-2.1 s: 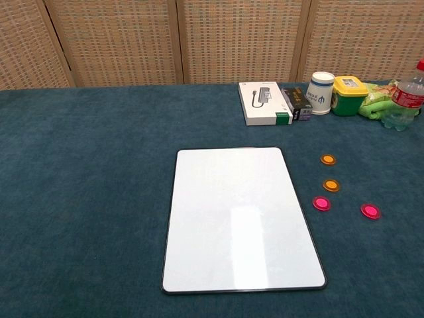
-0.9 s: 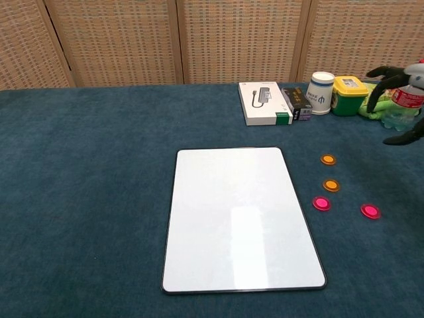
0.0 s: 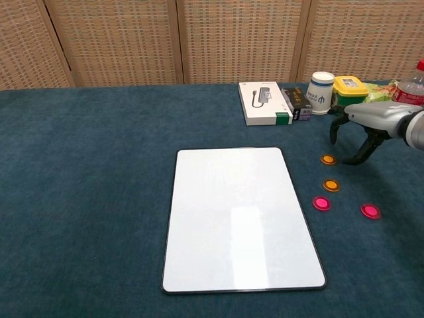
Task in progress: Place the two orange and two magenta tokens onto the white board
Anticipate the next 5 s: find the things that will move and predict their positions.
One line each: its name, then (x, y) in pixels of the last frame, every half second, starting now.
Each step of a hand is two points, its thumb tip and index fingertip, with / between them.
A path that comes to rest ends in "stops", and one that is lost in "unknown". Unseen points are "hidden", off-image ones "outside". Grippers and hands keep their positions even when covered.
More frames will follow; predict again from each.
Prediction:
orange round token: (328, 160) (328, 160) (328, 160) (327, 159) (325, 158) (319, 152) (252, 150) (241, 168) stops
robot hand: (344, 162)/(333, 142) (334, 165)/(324, 146) (335, 166)/(328, 150) (333, 166)/(329, 154) (331, 164)/(329, 152) (325, 158)/(323, 146) (258, 157)/(256, 144) (249, 167)/(233, 115) (319, 157)/(306, 130) (341, 185)/(326, 158) (335, 193)/(324, 169)

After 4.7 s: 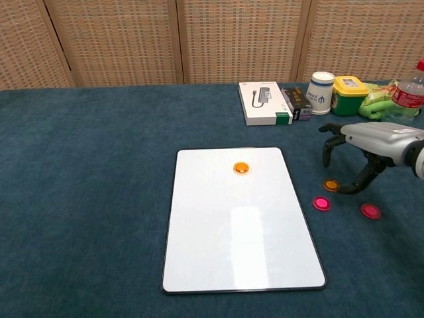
orange round token: (331, 185) (331, 185) (331, 185) (330, 184) (315, 175) (282, 163) (269, 164) stops
robot hand: (339, 190)/(326, 166) (333, 194)/(322, 172) (332, 195)/(322, 174) (330, 194)/(323, 176) (313, 183)/(310, 169) (280, 172)/(278, 157) (268, 171)/(262, 151) (290, 167)/(278, 142) (320, 176)/(307, 153) (332, 201)/(320, 181) (324, 209)/(314, 188)

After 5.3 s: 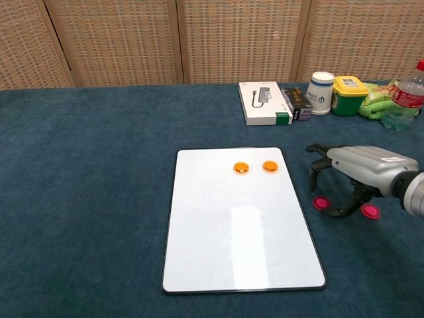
magenta round token: (321, 203) (321, 203) (322, 203) (308, 189) (270, 169) (240, 180) (240, 187) stops
robot hand: (321, 211)/(312, 189) (321, 212)/(313, 193) (321, 212)/(315, 196) (307, 198)/(303, 182) (269, 178)/(265, 162) (240, 185)/(234, 162) (261, 177)/(246, 140) (350, 186)/(338, 161) (385, 211)/(373, 188) (379, 217)/(369, 196) (373, 220)/(364, 199)

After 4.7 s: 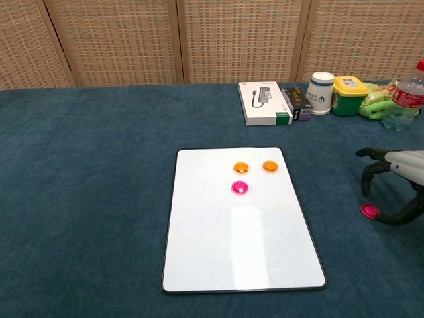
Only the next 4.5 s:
magenta round token: (370, 211) (370, 211) (372, 214) (360, 199) (319, 190) (285, 183) (281, 184) (277, 185) (275, 186) (274, 187)
robot hand: (376, 217)/(366, 195) (372, 223)/(362, 202) (370, 224)/(366, 207) (358, 209)/(354, 191) (316, 199)/(313, 183) (282, 192)/(280, 176) (278, 193)/(276, 177) (274, 194)/(273, 178) (273, 193)/(266, 173) (304, 159)/(290, 131)

